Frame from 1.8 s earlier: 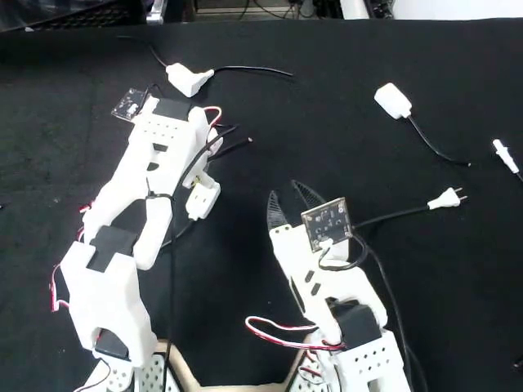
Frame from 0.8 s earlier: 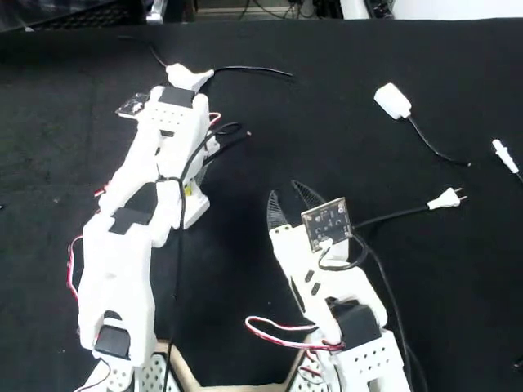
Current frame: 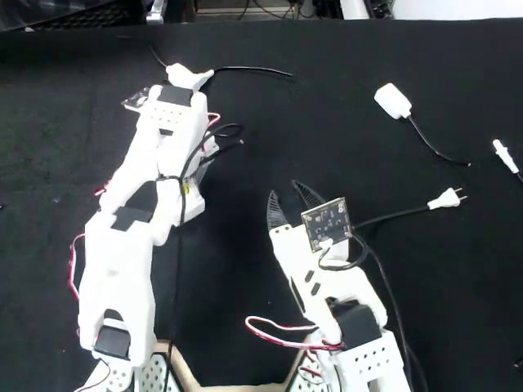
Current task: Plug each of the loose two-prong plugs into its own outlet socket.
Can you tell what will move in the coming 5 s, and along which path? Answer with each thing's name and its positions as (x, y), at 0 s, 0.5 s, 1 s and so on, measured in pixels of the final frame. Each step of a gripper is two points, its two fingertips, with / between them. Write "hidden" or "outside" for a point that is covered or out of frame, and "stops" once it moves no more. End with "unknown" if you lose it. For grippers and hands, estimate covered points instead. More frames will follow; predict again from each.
white socket with angled plug inserted: (187, 202) (184, 203) (185, 214) (186, 224) (186, 224) (186, 224) (182, 232) (178, 236) (175, 217) (179, 174) (187, 124)
left gripper: (189, 193)/(176, 190) (236, 153)/(185, 187) (160, 147)/(108, 182) (96, 147)/(47, 184) (79, 170)/(42, 216) (62, 193)/(38, 249) (55, 202)/(36, 261) stops
right gripper: (273, 190)/(292, 180) (273, 190)/(292, 180) (253, 202)/(276, 183) (231, 213)/(257, 186) (203, 219)/(224, 190) (175, 225)/(191, 194) (167, 237)/(178, 211) (169, 244)/(175, 222) (166, 225)/(171, 205) (170, 180)/(179, 163) (180, 127)/(195, 114)

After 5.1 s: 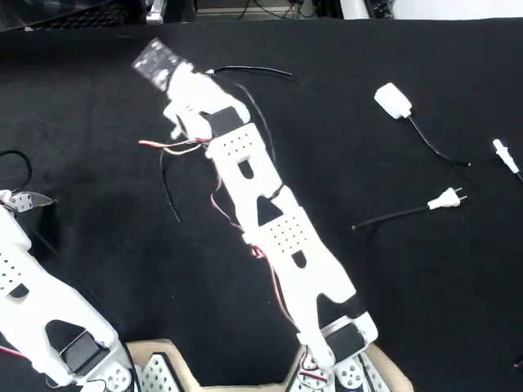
white socket with angled plug inserted: (189, 114) (198, 105) (207, 96) stops
white outlet socket with black cord: (393, 100) (393, 100) (393, 100) (393, 100) (393, 100) (393, 100) (393, 100) hidden hidden hidden (333, 117)
right gripper: (181, 117)/(199, 104) (190, 109)/(209, 97) (199, 100)/(219, 90) (203, 90)/(227, 77) (247, 87)/(275, 77) (318, 91)/(348, 86) (389, 95)/(422, 95) (396, 103)/(425, 97) (388, 110)/(412, 97) (376, 114)/(395, 98) (329, 125)/(347, 109)

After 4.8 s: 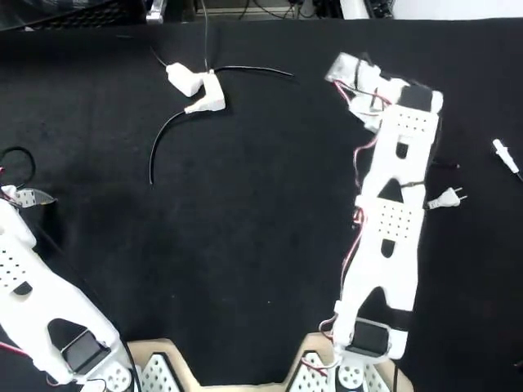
white outlet socket with black cord: (365, 109) (286, 127) (206, 145) (189, 177) (215, 218) (240, 260) (212, 261) (212, 257) (215, 260) (217, 263) (211, 257)
right gripper: (361, 118)/(379, 102) (281, 135)/(299, 118) (200, 152)/(218, 135) (184, 184)/(200, 165) (210, 226)/(223, 206) (236, 268)/(245, 246) (208, 269)/(217, 247) (208, 265)/(217, 244) (210, 268)/(220, 247) (212, 271)/(222, 250) (206, 265)/(216, 244)

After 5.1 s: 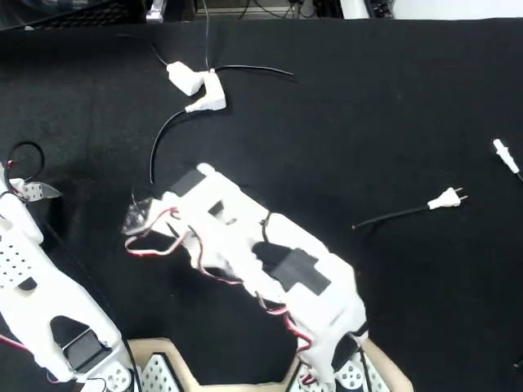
white outlet socket with black cord: (209, 256) (141, 172) hidden (121, 42) (166, 23) (199, 8) (179, 15) (167, 36) (156, 57) hidden hidden
left gripper: (62, 194)/(38, 253) (62, 194)/(38, 253) (62, 194)/(38, 253) (62, 194)/(38, 253) (134, 157)/(90, 217) (192, 127)/(133, 183) (195, 126)/(135, 158) (177, 122)/(119, 149) (158, 118)/(103, 141) (144, 115)/(95, 137) (137, 106)/(92, 137)
right gripper: (204, 263)/(214, 243) (133, 180)/(145, 158) (95, 122)/(116, 100) (93, 56)/(139, 26) (138, 26)/(183, 12) (171, 5)/(215, 1) (155, 23)/(198, 7) (144, 44)/(188, 26) (133, 65)/(179, 45) (136, 92)/(179, 71) (159, 119)/(196, 97)

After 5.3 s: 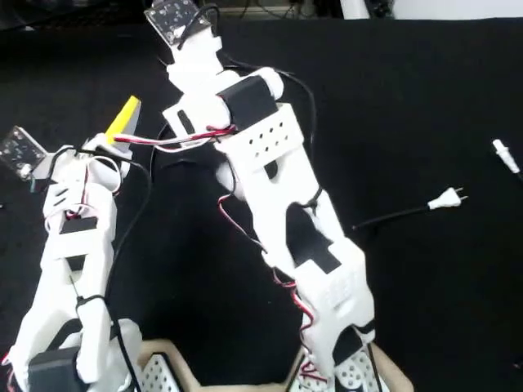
white outlet socket with black cord: (234, 180) hidden (317, 237) (314, 239) (299, 252) (284, 264) (281, 269) (279, 274) (277, 280) (279, 285) (282, 286)
left gripper: (136, 97)/(88, 137) (133, 100)/(85, 141) (128, 104)/(80, 146) (130, 107)/(82, 150) (134, 108)/(85, 151) (138, 109)/(88, 153) (139, 112)/(89, 154) (139, 114)/(90, 155) (144, 117)/(94, 153) (149, 118)/(96, 148) (149, 117)/(96, 147)
right gripper: (181, 131)/(216, 109) (226, 121)/(261, 104) (308, 150)/(342, 140) (308, 223)/(340, 215) (293, 246)/(320, 232) (277, 269)/(299, 249) (271, 270)/(293, 253) (264, 271)/(288, 257) (261, 274)/(284, 262) (262, 282)/(284, 268) (265, 284)/(288, 268)

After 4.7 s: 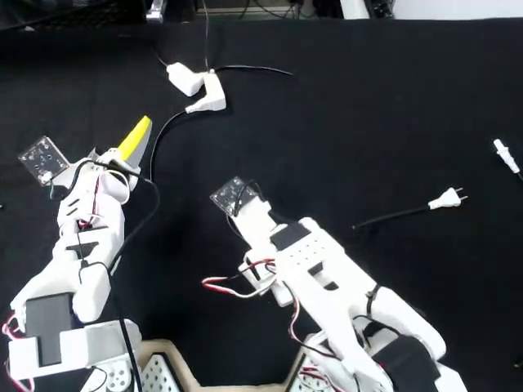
white outlet socket with black cord: (280, 287) (284, 284) (288, 281) (282, 275) (272, 270) (280, 268) (288, 267) (294, 263) (298, 256) (266, 217) (239, 180)
left gripper: (149, 117)/(96, 147) (149, 117)/(96, 147) (149, 117)/(96, 147) (151, 116)/(98, 146) (154, 116)/(101, 145) (154, 116)/(101, 146) (154, 117)/(101, 146) (154, 118)/(101, 147) (154, 120)/(101, 150) (131, 118)/(78, 153) (131, 118)/(78, 153)
right gripper: (262, 284)/(285, 269) (267, 283)/(289, 267) (276, 272)/(297, 256) (275, 263)/(295, 246) (265, 273)/(283, 254) (273, 272)/(292, 254) (281, 270)/(300, 253) (287, 266)/(306, 250) (288, 258)/(308, 243) (254, 220)/(276, 207) (226, 171)/(251, 171)

